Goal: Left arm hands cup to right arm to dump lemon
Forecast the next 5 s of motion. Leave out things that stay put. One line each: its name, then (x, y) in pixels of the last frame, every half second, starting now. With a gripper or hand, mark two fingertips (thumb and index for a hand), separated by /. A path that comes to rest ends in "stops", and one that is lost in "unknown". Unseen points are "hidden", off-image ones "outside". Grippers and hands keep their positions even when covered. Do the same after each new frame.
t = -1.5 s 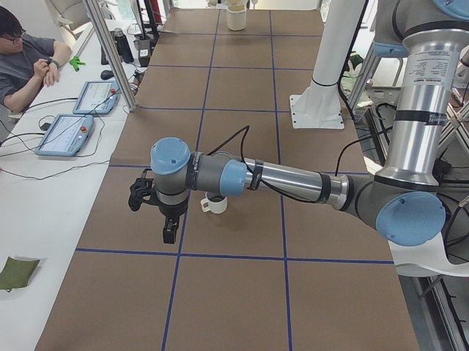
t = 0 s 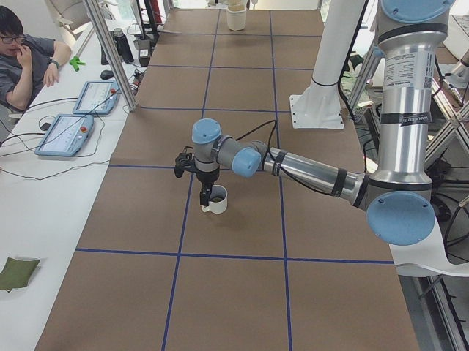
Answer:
white mug: (215, 201) (215, 201) (215, 201) (215, 201) (215, 201) (215, 201) (215, 201) (211, 195) (204, 178) (197, 161) (193, 140)
hand on the left: (19, 50)/(21, 47) (40, 59)/(45, 62) (43, 60)/(48, 64) stops
robot's left gripper: (206, 204)/(211, 184) (204, 210)/(210, 191) (207, 212)/(213, 193) (209, 213)/(215, 195) (211, 211)/(216, 196) (211, 211)/(215, 198) (210, 210)/(214, 199) (214, 199)/(215, 198) (206, 180)/(206, 180) (192, 162)/(192, 161) (182, 137)/(181, 136)
robot's right gripper: (218, 3)/outside (218, 3)/outside (218, 3)/outside (218, 3)/outside (218, 3)/outside (218, 3)/outside (218, 3)/outside (217, 2)/outside (216, 2)/outside (208, 13)/(206, 7) (201, 32)/(197, 25)

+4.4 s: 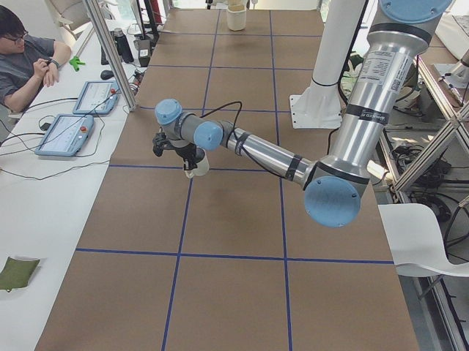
white mug: (197, 165) (194, 143) (191, 121) (188, 105) (184, 95) (187, 87) (194, 80) (200, 76) (204, 77) (207, 78) (211, 78)
robot's left gripper: (194, 166)/(194, 165) (182, 140)/(182, 139) (185, 120)/(185, 119) (187, 109)/(187, 108) (183, 98)/(183, 97) (186, 87)/(186, 86) (195, 78)/(195, 78) (199, 76)/(199, 75) (204, 78)/(204, 77) (206, 77)/(206, 77) (210, 78)/(210, 77)
robot's right gripper: (209, 10)/(208, 5) (201, 29)/(198, 22) (206, 52)/(201, 44) (219, 71)/(212, 62) (223, 76)/(217, 65) (223, 77)/(218, 65) (224, 82)/(218, 70) stops

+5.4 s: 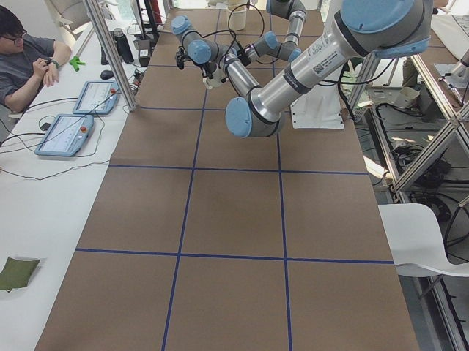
white mug: (213, 78) (214, 76) (216, 75) (217, 74) (217, 72) (216, 70) (215, 69) (216, 60) (221, 42) (226, 23) (235, 8)
robot's left gripper: (212, 78)/(212, 77) (214, 76)/(214, 75) (215, 75)/(215, 74) (216, 74)/(216, 73) (216, 72)/(216, 72) (219, 75)/(218, 68) (216, 78)/(215, 63) (203, 78)/(201, 62) (196, 80)/(194, 64) (191, 84)/(190, 69) (182, 95)/(183, 80)
robot's right gripper: (222, 81)/(217, 69) (221, 81)/(216, 69) (221, 80)/(216, 69) (220, 80)/(215, 68) (220, 80)/(215, 68) (220, 80)/(215, 70) (219, 79)/(215, 69) (213, 68)/(211, 58) (218, 49)/(217, 42) (231, 30)/(230, 24) (238, 15)/(236, 12)

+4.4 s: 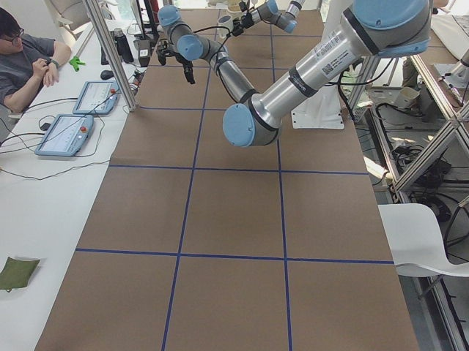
white mug: (225, 26) (234, 10) (236, 3) (237, 1) (237, 1) (237, 1) (236, 1) (235, 1) hidden hidden hidden
robot's left gripper: (192, 84)/(191, 69) (183, 93)/(185, 78) (172, 108)/(176, 93) (163, 120)/(169, 105) (161, 121)/(168, 106) (159, 122)/(166, 107) stops
robot's right gripper: (230, 33)/(228, 27) (237, 17)/(236, 14) (240, 6)/(239, 7) (242, 4)/(243, 8) outside/(243, 7) outside/(241, 5) outside/(240, 2) outside outside outside outside

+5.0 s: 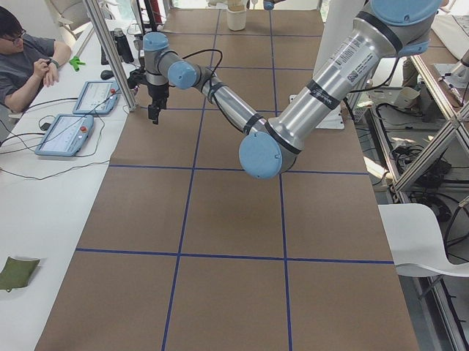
white mug: hidden hidden hidden hidden hidden (196, 10) hidden hidden hidden hidden (199, 70)
hand on the left: (44, 61)/(49, 65) (45, 61)/(50, 65) (45, 61)/(50, 65) (45, 61)/(50, 66) (44, 62)/(49, 67) (42, 68)/(46, 73) (33, 88)/(38, 93) (25, 107)/(29, 112) (19, 122)/(22, 127) stops
robot's left gripper: (156, 123)/(164, 110) (156, 124)/(164, 110) (157, 125)/(164, 111) (158, 126)/(166, 112) (161, 126)/(168, 112) (163, 126)/(170, 111) (164, 125)/(170, 110) (168, 114)/(171, 98) (181, 94)/(181, 77) (190, 83)/(190, 66) (193, 80)/(192, 64)
robot's right gripper: outside outside outside outside (211, 6)/(209, 4) (199, 24)/(196, 16) (187, 49)/(185, 38) (189, 64)/(189, 51) (196, 73)/(196, 60) (199, 77)/(199, 63) (200, 78)/(200, 64)

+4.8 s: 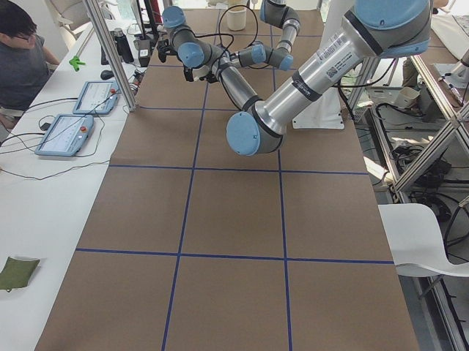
white mug: (199, 70) (199, 70) (199, 70) (199, 70) (199, 70) (199, 70) (199, 70) (197, 70) (196, 69) (191, 71) (166, 84)
hand on the left: (16, 124)/(20, 128) (18, 122)/(21, 126) (20, 119)/(23, 124) (21, 118)/(23, 124) (27, 109)/(29, 114) (40, 87)/(43, 91) (53, 64)/(57, 69) (62, 61)/(67, 66) (70, 60)/(77, 66) (78, 59)/(86, 65) (78, 59)/(86, 65)
hand on the right: outside outside (13, 24)/(10, 19) (15, 24)/(12, 18) (19, 24)/(16, 18) (24, 25)/(20, 20) (29, 27)/(25, 22) (31, 29)/(27, 24) (33, 30)/(29, 26) (36, 33)/(32, 29) (42, 43)/(38, 39)
robot's left gripper: (191, 81)/(191, 64) (196, 80)/(196, 65) (200, 78)/(200, 64) (199, 77)/(199, 64) (199, 75)/(199, 67) (200, 74)/(200, 68) (201, 74)/(201, 69) (202, 73)/(202, 70) (202, 70)/(202, 70) (195, 72)/(195, 71) (172, 78)/(172, 77)

